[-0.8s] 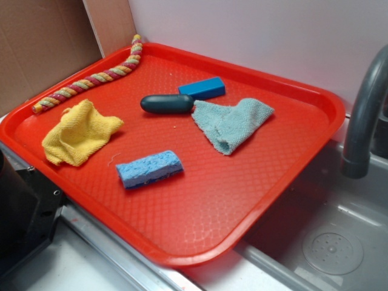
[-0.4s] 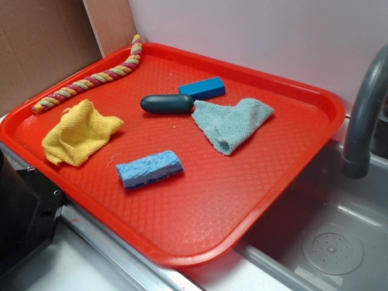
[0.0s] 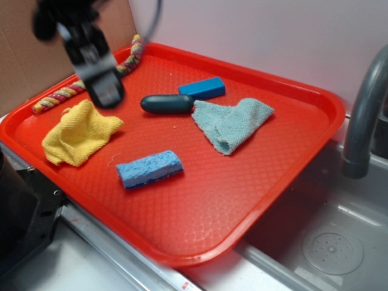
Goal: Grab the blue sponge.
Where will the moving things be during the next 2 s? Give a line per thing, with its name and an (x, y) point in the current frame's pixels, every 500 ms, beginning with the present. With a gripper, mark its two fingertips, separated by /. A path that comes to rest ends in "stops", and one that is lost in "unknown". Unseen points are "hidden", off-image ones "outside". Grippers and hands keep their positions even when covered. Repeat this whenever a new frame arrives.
blue sponge: (150, 170) (150, 170) (153, 173) (153, 171) (106, 117)
robot's right gripper: (96, 63)/(111, 93) (121, 89)/(129, 126) (134, 141)/(139, 178) (183, 173)/(187, 204) (145, 131)/(148, 155)

